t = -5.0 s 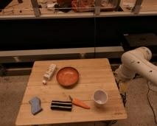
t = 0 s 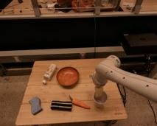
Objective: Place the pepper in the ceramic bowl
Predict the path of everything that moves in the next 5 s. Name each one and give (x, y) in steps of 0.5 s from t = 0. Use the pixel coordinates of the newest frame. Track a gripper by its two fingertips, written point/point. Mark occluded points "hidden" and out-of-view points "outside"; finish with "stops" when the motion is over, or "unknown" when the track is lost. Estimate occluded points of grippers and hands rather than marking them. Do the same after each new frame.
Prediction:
robot's right gripper: (96, 94)/(90, 77) (92, 96)/(86, 79) (93, 96)/(87, 79) (93, 96)/(86, 80) (90, 98)/(84, 81) (87, 102)/(82, 86) (84, 105)/(80, 88) (82, 109)/(78, 91) (81, 112)/(77, 94) (80, 110)/(77, 93) (80, 109)/(77, 92)

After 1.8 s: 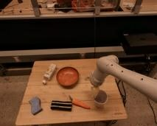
robot's right gripper: (91, 96)/(85, 80) (89, 100)/(83, 83) (85, 104)/(80, 87) (83, 106)/(79, 89) (80, 113)/(76, 96) (81, 109)/(77, 92) (81, 110)/(77, 92) (80, 110)/(77, 92) (80, 109)/(77, 92) stops

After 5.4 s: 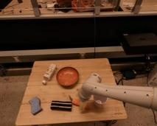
robot's right gripper: (80, 107)/(77, 90) (80, 107)/(77, 90) (80, 107)/(77, 90) (80, 106)/(76, 90) (79, 106)/(76, 89) (79, 106)/(76, 89) (79, 106)/(76, 89) (78, 105)/(76, 89) (78, 105)/(75, 89) (78, 103)/(76, 90) (77, 101)/(76, 92)

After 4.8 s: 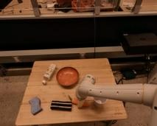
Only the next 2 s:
orange pepper: (79, 102) (78, 99) (77, 95) (77, 92) (77, 90)
robot's right gripper: (77, 102)/(76, 91) (77, 99)/(76, 94) (76, 93)/(76, 92) (76, 89)/(76, 88) (76, 85)/(76, 84)

